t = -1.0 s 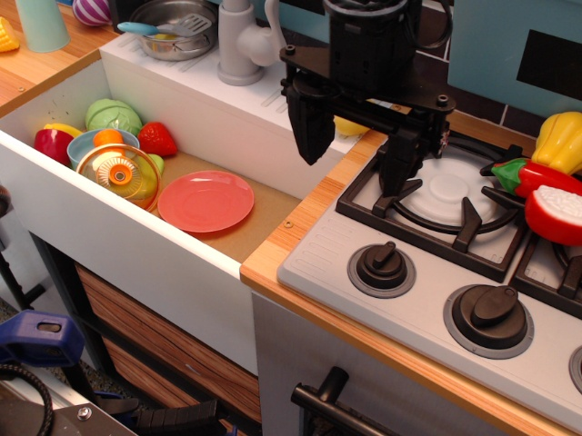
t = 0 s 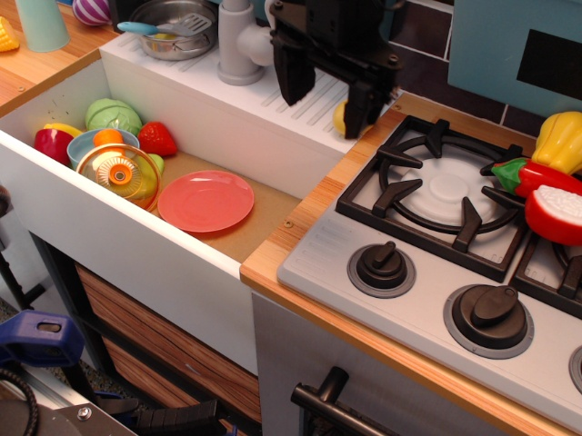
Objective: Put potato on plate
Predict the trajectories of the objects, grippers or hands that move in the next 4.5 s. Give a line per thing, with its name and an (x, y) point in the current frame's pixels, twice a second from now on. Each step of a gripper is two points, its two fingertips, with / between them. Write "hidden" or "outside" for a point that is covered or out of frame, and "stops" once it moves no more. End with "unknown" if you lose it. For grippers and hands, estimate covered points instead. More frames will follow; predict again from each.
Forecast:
yellow potato: (356, 116) (356, 116) (356, 116) (356, 116) (356, 116) (356, 116) (354, 116) (348, 117) (277, 99) (229, 150)
black robot gripper: (291, 104)/(351, 139) (308, 90)/(362, 121) (325, 76)/(374, 103) (328, 77)/(374, 103) (322, 88)/(367, 114) (326, 90)/(371, 115) (327, 101)/(369, 125) (326, 118)/(362, 138) (256, 106)/(296, 126) (212, 154)/(248, 171)

